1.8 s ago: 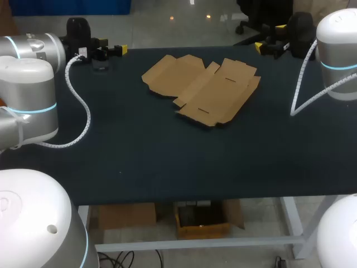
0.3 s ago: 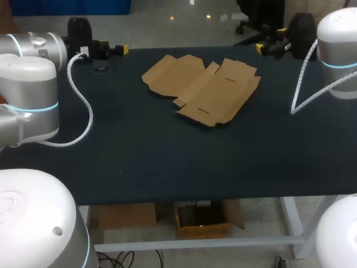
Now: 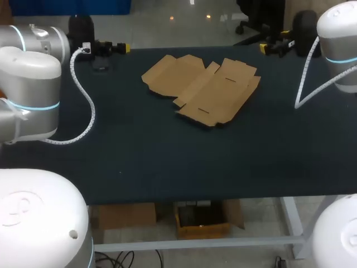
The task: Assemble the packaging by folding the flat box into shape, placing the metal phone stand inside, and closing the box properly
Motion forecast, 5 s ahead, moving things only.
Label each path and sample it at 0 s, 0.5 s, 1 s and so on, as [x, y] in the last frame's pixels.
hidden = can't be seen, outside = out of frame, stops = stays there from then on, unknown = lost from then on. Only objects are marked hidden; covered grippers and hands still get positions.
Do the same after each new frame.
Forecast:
robot's left gripper: [115, 46] [121, 58] [121, 68] [122, 67] [131, 83] [145, 99] [150, 103] [158, 108] [172, 115] [181, 116] [185, 116]
robot's right gripper: [275, 41] [282, 50] [289, 60] [288, 60] [289, 75] [293, 91] [293, 91] [289, 96] [291, 98] stops

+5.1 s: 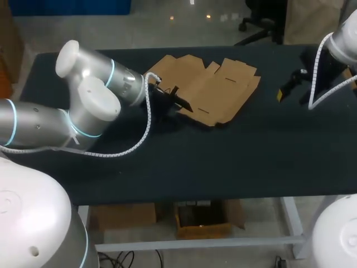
flat brown cardboard box: [204, 90] [204, 90] [206, 94] [205, 100] [201, 104] [197, 106] stops
robot's left gripper: [185, 115] [186, 114] [183, 115] [172, 114] [161, 116] [154, 115] [154, 120] [160, 127] [161, 128] [160, 127] [156, 123]

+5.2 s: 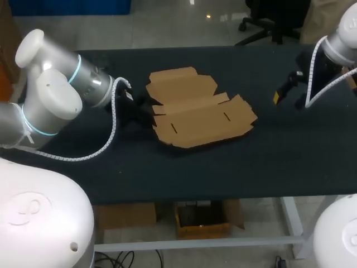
flat brown cardboard box: [197, 109] [197, 114] [195, 117] [195, 117] [196, 116] [196, 116] [196, 116] [196, 116] [196, 116] [195, 118] [192, 123]
robot's left gripper: [152, 123] [149, 124] [141, 119] [142, 123] [148, 128] [149, 128] [144, 130] [147, 132] [150, 133] [148, 132] [144, 136]

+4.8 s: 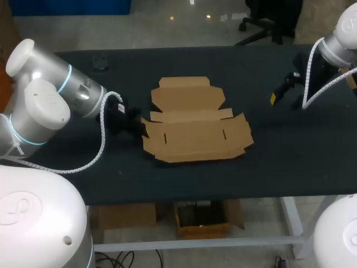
robot's left gripper: [145, 134] [142, 138] [139, 139] [140, 136] [139, 135] [138, 134] [129, 125] [120, 113] [117, 107] [117, 101] [119, 100]
robot's right gripper: [286, 103] [285, 103] [284, 103] [284, 103] [284, 102] [283, 102] [281, 103] [276, 101] [271, 100] [268, 98] [268, 98]

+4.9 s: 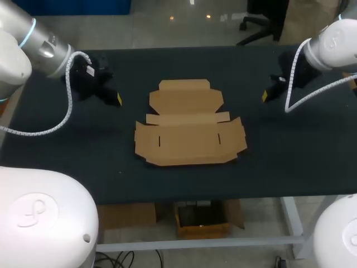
robot's left gripper: [117, 101] [124, 98] [125, 102] [125, 107] [127, 107] [128, 110] [127, 112] [130, 113] [132, 113] [135, 115] [138, 116]
robot's right gripper: [268, 98] [265, 99] [254, 100] [247, 102] [244, 105] [241, 109] [239, 112] [238, 114] [236, 115] stops

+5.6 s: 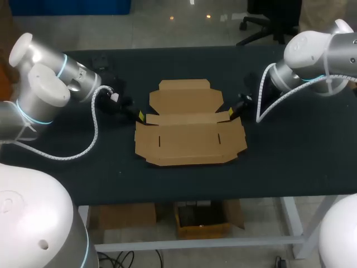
robot's left gripper: [140, 117] [143, 117] [145, 117] [145, 119] [146, 118] [149, 118] [151, 117] [152, 116] [154, 118] [157, 117] [159, 117]
robot's right gripper: [232, 115] [231, 115] [230, 114] [230, 115] [229, 115] [228, 115] [227, 114] [226, 113] [225, 113] [222, 113] [218, 114]

